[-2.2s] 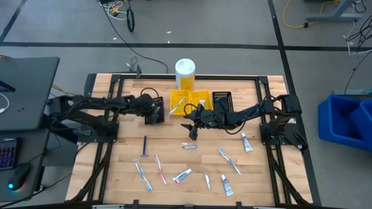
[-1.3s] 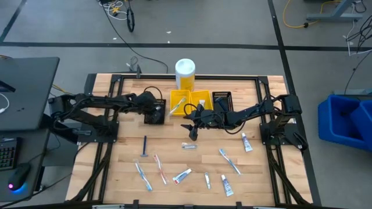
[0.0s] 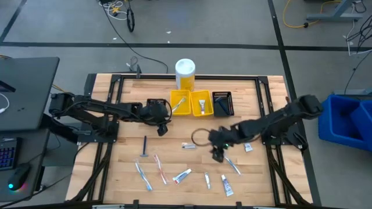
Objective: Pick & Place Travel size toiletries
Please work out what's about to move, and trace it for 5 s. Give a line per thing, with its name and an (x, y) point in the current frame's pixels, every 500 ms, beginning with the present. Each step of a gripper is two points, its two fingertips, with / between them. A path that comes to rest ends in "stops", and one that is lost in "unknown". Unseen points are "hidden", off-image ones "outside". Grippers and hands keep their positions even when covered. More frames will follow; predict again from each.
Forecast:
wrapped blue toothbrush: (230, 161) (230, 161) (230, 161) (231, 158) (211, 128) (196, 116) (183, 113) (178, 111) (175, 110) (173, 105) (171, 94)
robot's left gripper: (169, 116)/(171, 121) (171, 116)/(173, 120) (171, 116)/(173, 120) (171, 116)/(173, 120) (177, 116)/(178, 121) (183, 115)/(183, 120) (182, 115)/(183, 120) (183, 116)/(183, 119) (180, 115)/(181, 117) (174, 112)/(175, 112) (172, 104)/(173, 104)
robot's right gripper: (211, 152)/(212, 146) (227, 164)/(230, 157) (227, 161)/(229, 156) (227, 158)/(228, 156) (207, 128)/(207, 127) (194, 116)/(194, 116) (181, 113)/(181, 113) (180, 109)/(180, 108) (179, 113)/(179, 112) (189, 119)/(191, 113) (192, 111)/(195, 106)

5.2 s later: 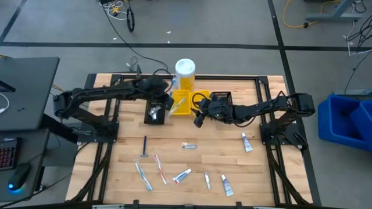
wrapped blue toothbrush: (171, 90) (175, 103) (176, 108) (173, 107) (175, 104) stops
robot's left gripper: (172, 99)/(172, 99) (176, 107)/(177, 107) (177, 113)/(178, 113) (170, 109)/(171, 110) (172, 105)/(174, 106) (172, 105)/(173, 106) (174, 102)/(175, 103) (174, 105)/(175, 106) (170, 104)/(173, 106) (165, 104)/(166, 108) (167, 119)/(168, 124)
robot's right gripper: (191, 108)/(194, 103) (192, 108)/(196, 103) (192, 109)/(195, 104) (192, 110)/(195, 105) (192, 110)/(195, 105) (192, 110)/(195, 106) (193, 110)/(195, 106) (193, 112)/(195, 108) (192, 116)/(195, 111) (194, 120)/(197, 114) (195, 129)/(198, 123)

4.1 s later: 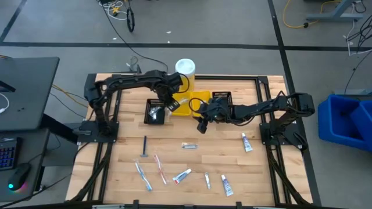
white and blue toothpaste tube: (246, 143) (246, 143) (246, 143) (246, 143) (246, 143) (246, 143) (244, 142) hidden hidden (207, 103) (203, 105)
robot's left gripper: (168, 104)/(170, 106) (166, 109)/(166, 113) (168, 119)/(168, 124) (167, 121)/(168, 125) (167, 121)/(168, 125) (167, 120)/(168, 124) (168, 120)/(169, 124) (168, 120)/(169, 124) (168, 119)/(169, 123) (168, 117)/(169, 121) (170, 116)/(170, 120)
robot's right gripper: (194, 117)/(196, 112) (194, 121)/(197, 115) (198, 130)/(201, 124) (232, 136)/(237, 132) (243, 141)/(251, 136) (240, 141)/(245, 138) (240, 140)/(243, 138) (228, 140)/(230, 139) (200, 112)/(201, 110) (200, 100)/(202, 99) (202, 103)/(205, 100)

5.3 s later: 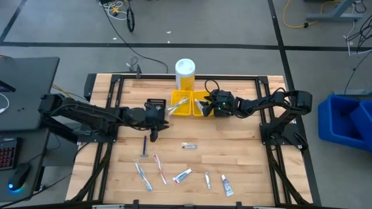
dark blue razor: (144, 147) (144, 147) (144, 147) (144, 147) (144, 147) (145, 147) (144, 146) (158, 143) hidden hidden (190, 128)
robot's left gripper: (168, 123)/(169, 127) (164, 131)/(165, 134) (150, 137)/(152, 140) (143, 141)/(147, 143) (143, 143)/(146, 146) (144, 144)/(147, 146) (145, 144)/(147, 145) (165, 141)/(165, 142) (183, 135)/(183, 136) (186, 131)/(187, 133) (188, 129)/(188, 130)
robot's right gripper: (200, 102)/(204, 98) (191, 111)/(193, 104) (191, 111)/(193, 106) (191, 112)/(193, 107) (192, 112)/(193, 108) (192, 113)/(193, 108) (192, 113)/(194, 109) (192, 129)/(191, 123) (191, 134)/(191, 128) stops

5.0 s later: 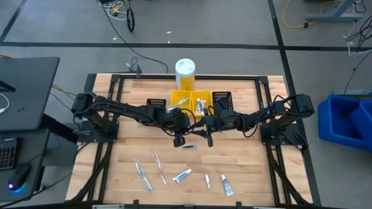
dark blue razor: (190, 128) (190, 128) (191, 128) (192, 127) (198, 123) (220, 106) stops
robot's left gripper: (188, 129)/(188, 130) (189, 129)/(189, 131) (189, 129)/(189, 131) (189, 126)/(189, 130) (175, 113)/(177, 117) (156, 108)/(157, 112) (160, 113)/(161, 117) (160, 114)/(162, 117) (160, 114)/(162, 117) (161, 115)/(162, 118) (164, 115)/(165, 118)
robot's right gripper: (190, 132)/(190, 128) (190, 131)/(190, 129) (190, 131)/(190, 130) (191, 132)/(191, 131) (195, 124)/(195, 123) (221, 101)/(222, 100) (224, 98)/(225, 98) (222, 101)/(224, 100) (217, 103)/(221, 99) (211, 135)/(210, 130) (205, 144)/(204, 138)

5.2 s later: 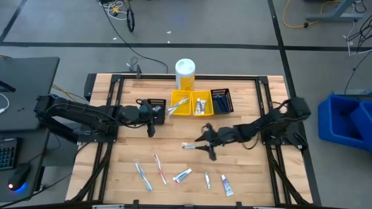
wrapped nail clipper: (189, 146) (189, 146) (187, 145) (181, 138) (177, 127) (177, 124) (177, 123) (176, 122) (169, 113) (161, 107) (160, 107)
robot's left gripper: (164, 115)/(165, 118) (164, 115)/(165, 119) (164, 115)/(165, 119) (166, 119)/(166, 123) (170, 123)/(172, 129) (173, 122)/(175, 126) (174, 122)/(175, 125) (174, 123)/(175, 124) (167, 115)/(168, 116) (152, 107)/(153, 108) (151, 111)/(153, 112)
robot's right gripper: (195, 148)/(195, 142) (193, 149)/(193, 142) (194, 147)/(194, 144) (183, 140)/(183, 137) (182, 128)/(183, 125) (182, 125)/(183, 123) (181, 125)/(182, 123) (181, 126)/(182, 122) (185, 123)/(187, 116) stops

